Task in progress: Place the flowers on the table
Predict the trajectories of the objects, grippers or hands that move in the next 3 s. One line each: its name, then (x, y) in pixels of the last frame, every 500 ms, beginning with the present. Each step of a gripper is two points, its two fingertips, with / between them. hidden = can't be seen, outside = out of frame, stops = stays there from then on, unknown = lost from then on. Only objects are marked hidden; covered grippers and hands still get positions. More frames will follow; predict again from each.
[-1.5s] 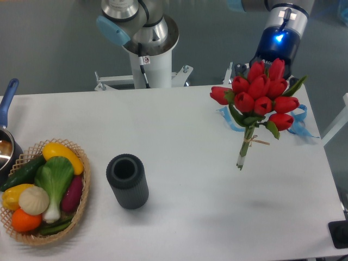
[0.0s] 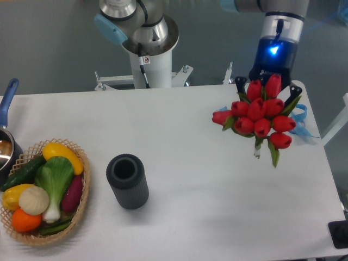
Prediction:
red tulip bouquet: (260, 118) (251, 134) (238, 151) (228, 175) (227, 187) (226, 199) (226, 199)
gripper: (266, 128)/(250, 125) (265, 125)/(251, 123) (251, 140)/(240, 137) (242, 169)/(232, 164) (240, 181)/(231, 175) (244, 186)/(228, 177) (262, 197)/(233, 182)

